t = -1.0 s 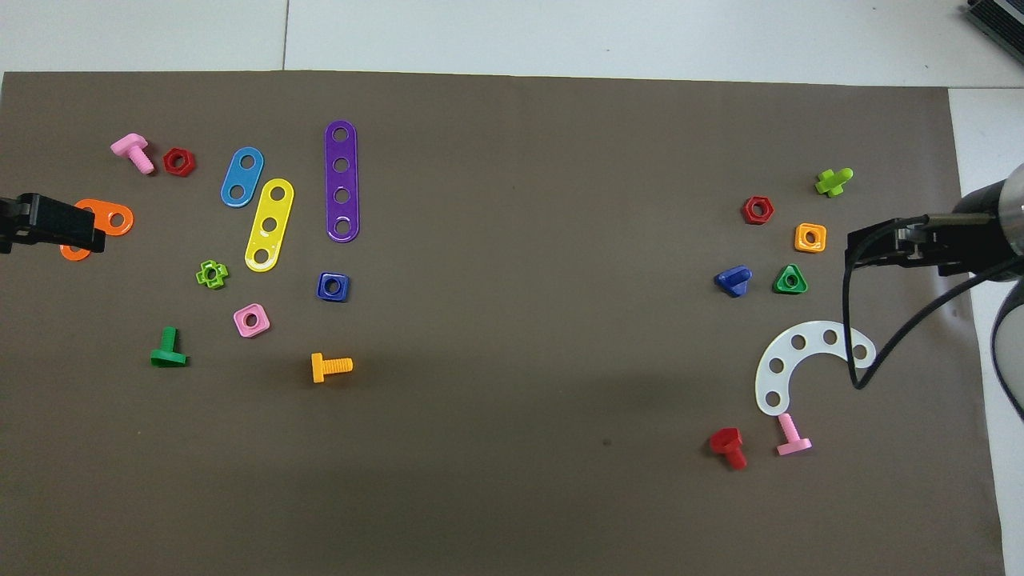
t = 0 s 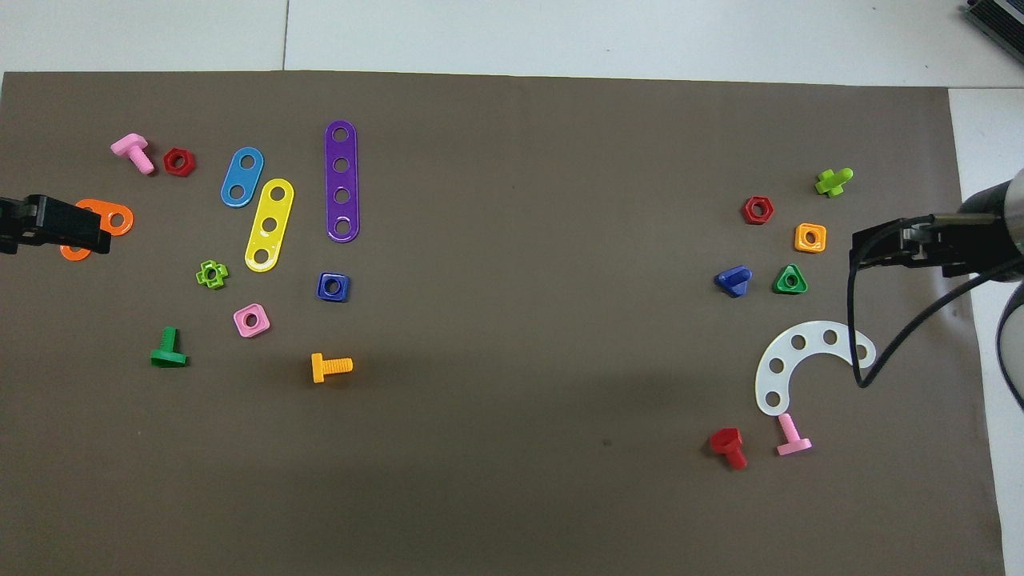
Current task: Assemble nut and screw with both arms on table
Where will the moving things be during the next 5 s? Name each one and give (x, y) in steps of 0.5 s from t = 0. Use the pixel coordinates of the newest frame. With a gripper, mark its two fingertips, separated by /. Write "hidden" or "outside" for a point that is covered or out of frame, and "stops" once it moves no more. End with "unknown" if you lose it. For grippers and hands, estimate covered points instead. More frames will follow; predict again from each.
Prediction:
blue square nut: (333, 286) (333, 286) (333, 286) (333, 286) (333, 286) (331, 288) (325, 285) (316, 275) (350, 267) (420, 275) (494, 285)
blue triangular-head screw: (733, 282) (733, 282) (733, 282) (733, 282) (733, 282) (724, 280) (630, 272) (549, 282) hidden hidden (510, 299)
robot's left gripper: (100, 241)/(11, 242) (203, 252)/(130, 250) (294, 270)/(238, 265) (322, 266)/(273, 260) (355, 273)/(311, 268) (347, 282)/(315, 278) (338, 281)/(311, 278) (327, 268)/(298, 266) (356, 250)/(325, 254) (420, 251)/(390, 261) (504, 271)/(477, 282)
robot's right gripper: (944, 264)/(857, 259) (893, 255)/(816, 251) (829, 248)/(767, 245) (781, 258)/(731, 257) (751, 269)/(726, 269) (739, 267)/(728, 267) (651, 259)/(639, 258) (557, 274)/(546, 271) (524, 290)/(513, 287) (579, 268)/(527, 254) (724, 228)/(657, 213)

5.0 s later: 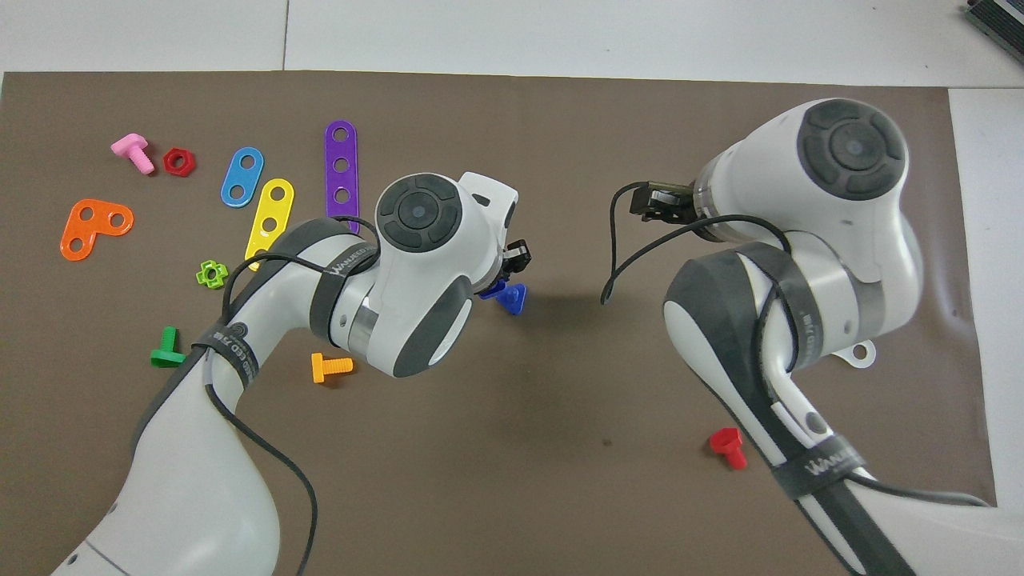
blue square nut: (493, 285) (511, 290) (521, 298) (513, 301) stops
robot's left gripper: (501, 271)/(473, 282) (518, 277)/(492, 289) (530, 285)/(505, 297) (521, 287)/(496, 299) (519, 292)/(493, 303) (522, 271)/(469, 293) (392, 223)/(329, 237) (223, 234)/(154, 232) (132, 239)/(49, 235) (107, 238)/(17, 233) (111, 239)/(23, 234)
robot's right gripper: (715, 230)/(649, 215) (840, 217)/(766, 203) (898, 227)/(818, 216) (907, 236)/(824, 228) (899, 241)/(816, 234) (906, 257)/(822, 250) (915, 262)/(830, 254) (914, 260)/(829, 252) (914, 266)/(829, 259) stops

